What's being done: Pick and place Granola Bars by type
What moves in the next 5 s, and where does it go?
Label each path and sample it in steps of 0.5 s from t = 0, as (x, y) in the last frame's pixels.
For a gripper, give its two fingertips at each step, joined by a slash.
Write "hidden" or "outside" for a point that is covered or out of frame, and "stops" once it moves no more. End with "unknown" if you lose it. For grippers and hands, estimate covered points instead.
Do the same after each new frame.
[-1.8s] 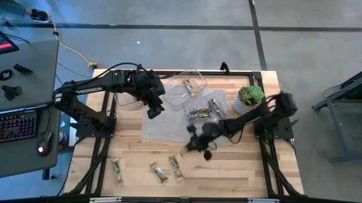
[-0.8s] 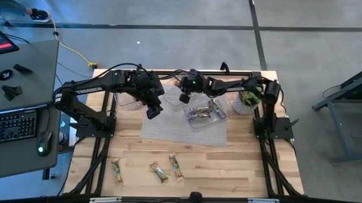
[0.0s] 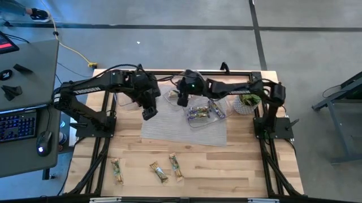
robot's left gripper: (155, 106)/(157, 112) (136, 114)/(140, 119) (122, 152)/(128, 153) (116, 162)/(122, 164) (110, 170)/(117, 172) (112, 166)/(119, 167) (114, 163)/(121, 164) (124, 156)/(130, 158) (129, 150)/(133, 153) (118, 160)/(123, 164) (110, 169)/(115, 173)
robot's right gripper: (174, 90)/(176, 83) (172, 109)/(173, 102) (174, 112)/(174, 106) stops

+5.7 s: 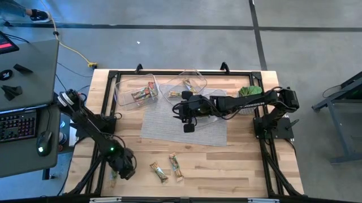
green and gold granola bar: (114, 175) (114, 176) (115, 176) (118, 174) (122, 172) (127, 170) (136, 157) (142, 148) (142, 148) (142, 147) (144, 146)
robot's left gripper: (118, 171)/(123, 176) (127, 169)/(131, 174) (114, 175)/(119, 179) (107, 175)/(113, 178) (111, 170)/(117, 173) (120, 168)/(125, 171) (142, 145)/(146, 149) (146, 138)/(149, 144) (144, 142)/(147, 148) (144, 142)/(147, 147) (147, 143)/(149, 147)

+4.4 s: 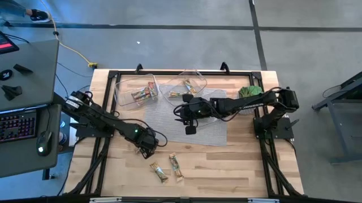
green and gold granola bar: (142, 147) (144, 146) hidden (178, 90) stops
clear plastic container: (208, 109) (208, 109) (208, 109) (208, 109) (208, 109) (208, 109) (208, 109) (208, 109) (207, 111) (206, 115) (207, 117)
purple granola bar: hidden hidden (217, 109) (217, 109) (217, 109) (217, 109) (217, 109) (217, 109) (217, 112) (217, 118) (218, 120)
robot's left gripper: (144, 142)/(147, 147) (146, 142)/(149, 147) (160, 138)/(161, 140) (178, 91)/(179, 93) (177, 83)/(178, 85) (177, 88)/(178, 89) (176, 87)/(179, 91) (177, 88)/(179, 93) (165, 75)/(167, 81) (147, 66)/(150, 72) (143, 68)/(146, 74)
robot's right gripper: (175, 119)/(175, 113) (174, 119)/(174, 113) (174, 119)/(174, 114) (192, 132)/(192, 126) (192, 135)/(192, 130) (192, 135)/(192, 130) (191, 135)/(191, 130) (186, 136)/(186, 131) (177, 147)/(176, 142) (170, 150)/(170, 144) (177, 167)/(177, 161)

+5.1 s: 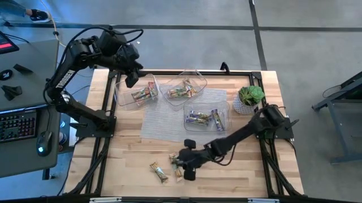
green and gold granola bar: (176, 167) (176, 167) (178, 166) hidden (206, 161) hidden hidden hidden hidden hidden (182, 86)
robot's right gripper: (176, 165)/(176, 160) (176, 167)/(176, 162) (173, 171)/(172, 166) (192, 170)/(190, 165) (208, 168)/(208, 162) (207, 166)/(204, 161) (208, 164)/(202, 160) (207, 161)/(201, 158) (197, 158)/(194, 155) (179, 113)/(178, 109) (179, 85)/(179, 82)

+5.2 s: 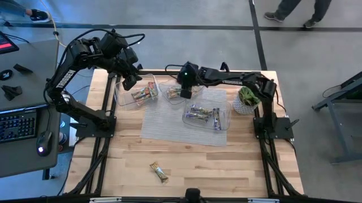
green and gold granola bar: (159, 172) (159, 172) (159, 172) (159, 172) (159, 172) (159, 172) (159, 172) (165, 150) (173, 122) (180, 95) (181, 87)
robot's left gripper: (139, 72)/(142, 79) (139, 72)/(142, 79) (145, 113)/(143, 120) (152, 146)/(148, 153) (152, 150)/(149, 156) (157, 155)/(153, 161) (160, 165)/(155, 170) (160, 165)/(155, 170) (168, 158)/(166, 161) (175, 99)/(175, 102) (176, 83)/(177, 86)
robot's right gripper: (180, 85)/(181, 81) (172, 89)/(173, 82) (186, 99)/(186, 92) (204, 104)/(207, 97) (196, 118)/(199, 111) (196, 119)/(199, 113) (196, 119)/(199, 112) (196, 119)/(199, 112) (196, 119)/(199, 113) (196, 122)/(198, 115) (196, 123)/(198, 116)

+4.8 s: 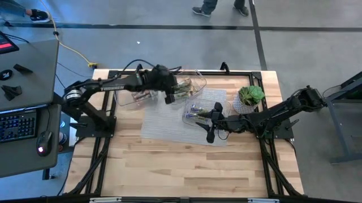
robot's left gripper: (179, 85)/(180, 89) (177, 84)/(178, 87) (175, 81)/(178, 88) (141, 84)/(142, 92) (132, 102)/(132, 110) (142, 100)/(142, 108) (143, 100)/(143, 107) (143, 101)/(143, 109) (143, 102)/(143, 110) (145, 101)/(146, 108) (145, 104)/(146, 111)
robot's right gripper: (195, 123)/(197, 116) (196, 123)/(198, 116) (196, 124)/(197, 117) (217, 119)/(217, 111) (227, 120)/(226, 112) (222, 127)/(222, 119) (229, 124)/(228, 117) stops

